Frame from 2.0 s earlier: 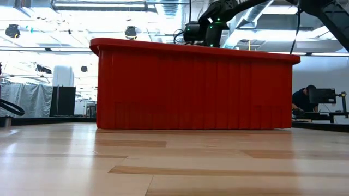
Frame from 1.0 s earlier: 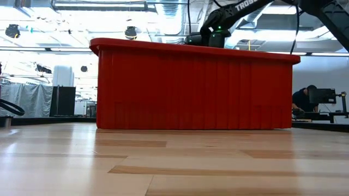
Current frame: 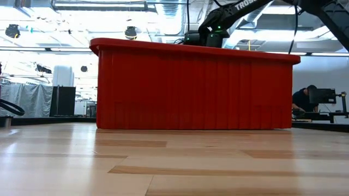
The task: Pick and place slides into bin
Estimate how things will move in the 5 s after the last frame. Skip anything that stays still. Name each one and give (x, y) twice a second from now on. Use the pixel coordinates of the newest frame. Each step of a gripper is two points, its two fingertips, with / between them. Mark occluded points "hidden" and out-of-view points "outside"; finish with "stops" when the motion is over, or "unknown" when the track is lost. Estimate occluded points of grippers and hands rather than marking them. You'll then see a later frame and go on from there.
robot's left gripper: outside outside outside outside outside (151, 30)/(156, 26) (152, 36)/(157, 32) (147, 20)/(154, 16) outside outside outside
robot's right gripper: (205, 96)/(203, 96) (203, 81)/(201, 80) (204, 47)/(204, 46) (219, 37)/(220, 37) (216, 35)/(217, 36) (214, 32)/(214, 34) (218, 45)/(218, 47) (215, 19)/(215, 23) outside outside outside

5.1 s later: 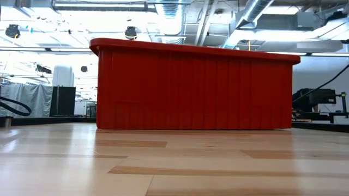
robot's left gripper: outside outside outside outside outside (87, 2)/outside (91, 8)/outside (84, 17)/(76, 3) (75, 29)/(59, 11) (74, 32)/(59, 14) (74, 34)/(59, 16)
robot's right gripper: outside outside outside/(259, 0) outside/(266, 5) outside/(283, 8) (290, 28)/(284, 35) (289, 38)/(283, 45) (288, 37)/(283, 44) (285, 47)/(280, 53) (281, 60)/(277, 65) (281, 60)/(277, 65)

